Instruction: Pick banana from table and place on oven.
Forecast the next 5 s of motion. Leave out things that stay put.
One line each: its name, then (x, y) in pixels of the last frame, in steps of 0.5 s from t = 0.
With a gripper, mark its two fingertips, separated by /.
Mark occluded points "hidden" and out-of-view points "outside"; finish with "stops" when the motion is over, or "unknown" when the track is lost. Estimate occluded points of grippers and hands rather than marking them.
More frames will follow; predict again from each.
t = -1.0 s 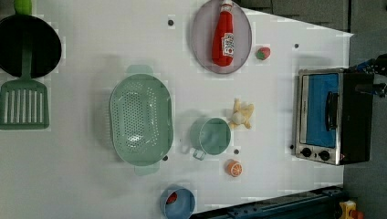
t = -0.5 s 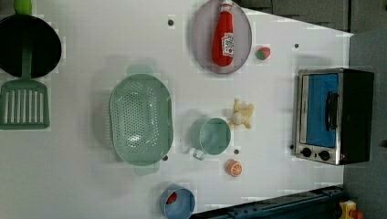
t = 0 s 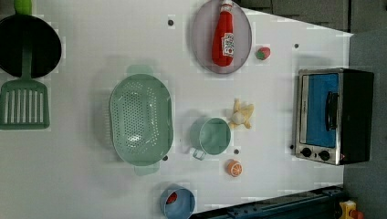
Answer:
peeled yellow toy banana: (241, 114) (241, 114) (241, 114) (242, 113) (243, 109) (245, 105) (242, 105) (237, 110) (232, 114) stops
black robot gripper: outside (310, 114)/(326, 138) (266, 112)/(282, 132) (248, 109)/(263, 126) (243, 112)/(253, 124) (237, 115)/(244, 122) outside outside outside outside (370, 125)/(374, 130)

